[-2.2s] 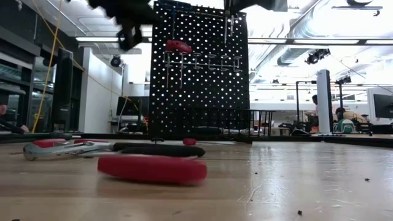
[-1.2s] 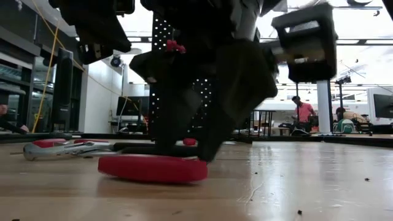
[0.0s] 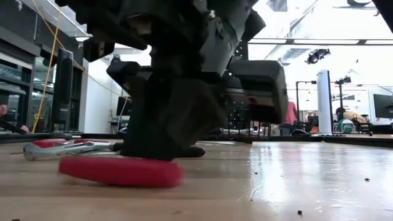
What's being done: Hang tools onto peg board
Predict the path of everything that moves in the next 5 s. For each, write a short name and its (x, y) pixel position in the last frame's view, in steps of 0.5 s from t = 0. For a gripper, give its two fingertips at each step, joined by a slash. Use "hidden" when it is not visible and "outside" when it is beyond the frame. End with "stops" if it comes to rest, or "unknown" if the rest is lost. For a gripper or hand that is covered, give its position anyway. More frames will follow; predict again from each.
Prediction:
red T-handle hex key: (123, 170) (194, 162) (202, 42) hidden hidden hidden hidden hidden hidden hidden hidden
robot's left gripper: (147, 35)/(147, 35) (151, 21)/(151, 21) outside outside outside outside outside outside outside outside outside
robot's right gripper: (158, 194)/(141, 186) (220, 185)/(220, 185) (213, 52)/(213, 52) outside outside outside outside outside outside outside outside

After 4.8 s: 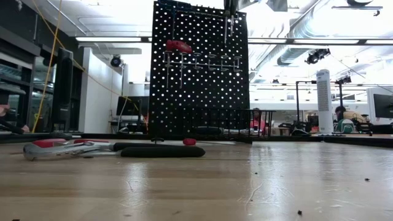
red T-handle hex key: hidden hidden hidden hidden hidden hidden (219, 17) (212, 10) (205, 21) (200, 37) (199, 56)
robot's left gripper: outside outside outside outside outside outside (157, 3)/outside (152, 2)/outside stops
robot's right gripper: outside outside outside outside outside outside (219, 4)/(221, 7) outside (208, 10)/(209, 12) (200, 29)/(202, 30) (195, 28)/(205, 32)

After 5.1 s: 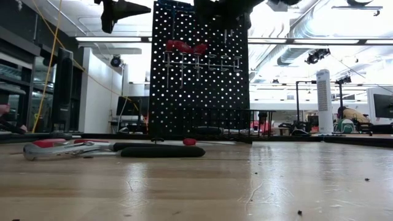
robot's left gripper: (152, 1)/outside (99, 63)/(101, 46) (78, 129)/(95, 124) (81, 134)/(93, 132) (74, 122)/(83, 122) (70, 147)/(77, 149) (110, 113)/(110, 113) outside outside outside outside
robot's right gripper: (195, 24)/(209, 29) outside outside/(234, 2) outside/(230, 2) outside/(230, 5) outside/(231, 6) outside outside outside outside outside

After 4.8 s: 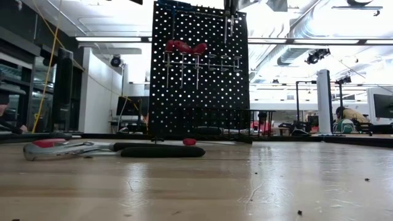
red T-handle hex key: hidden hidden hidden hidden (228, 7) (226, 16) (222, 31) (224, 45) (224, 49) stops
robot's left gripper: outside outside outside outside (142, 6)/(142, 6) (142, 23)/(142, 23) (144, 17)/(144, 17) (142, 15)/(142, 15) (142, 16)/(142, 16) stops
robot's right gripper: outside outside outside outside outside (222, 12)/(224, 12) (221, 25)/(223, 25) (218, 33)/(223, 35) (217, 21)/(226, 24) (231, 19)/(238, 28) (231, 38)/(239, 51)

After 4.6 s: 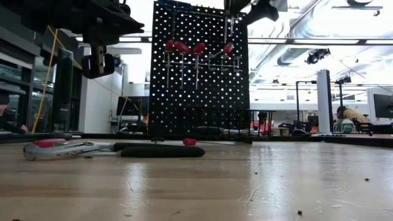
red T-handle hex key: (223, 50) (223, 50) (223, 50) (223, 50) (223, 50) (232, 41) (245, 38) (261, 34) hidden hidden (225, 23)
robot's left gripper: (143, 17)/(143, 17) (144, 18)/(144, 18) (144, 18)/(144, 18) (144, 18)/(144, 18) (145, 19)/(145, 19) (145, 19)/(145, 19) (143, 17)/(143, 17) (142, 4)/(142, 4) outside outside (154, 1)/(154, 1)
robot's right gripper: (230, 19)/(238, 29) (229, 39)/(237, 53) (224, 43)/(231, 56) (222, 45)/(228, 55) (225, 47)/(226, 49) (235, 36)/(237, 38) (244, 35)/(245, 38) (270, 15)/(271, 18) outside (226, 15)/(227, 15) (224, 18)/(224, 18)

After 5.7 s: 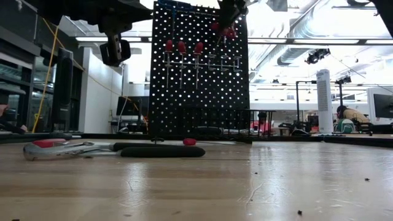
red T-handle hex key: (222, 37) (222, 38) (224, 36) (226, 29) (227, 25) (232, 20) (235, 11) (230, 8) (222, 10) (219, 12) (215, 14)
robot's left gripper: (153, 3)/(153, 3) (154, 4)/(154, 4) (154, 4)/(154, 4) (156, 8)/(156, 8) (157, 8)/(157, 8) (156, 11)/(156, 11) outside outside (220, 10)/outside (225, 2)/outside outside
robot's right gripper: (219, 33)/(220, 34) (220, 34)/(221, 35) (222, 31)/(223, 32) (224, 22)/(225, 23) (226, 21)/(226, 22) (226, 16)/(227, 17) outside outside outside outside outside

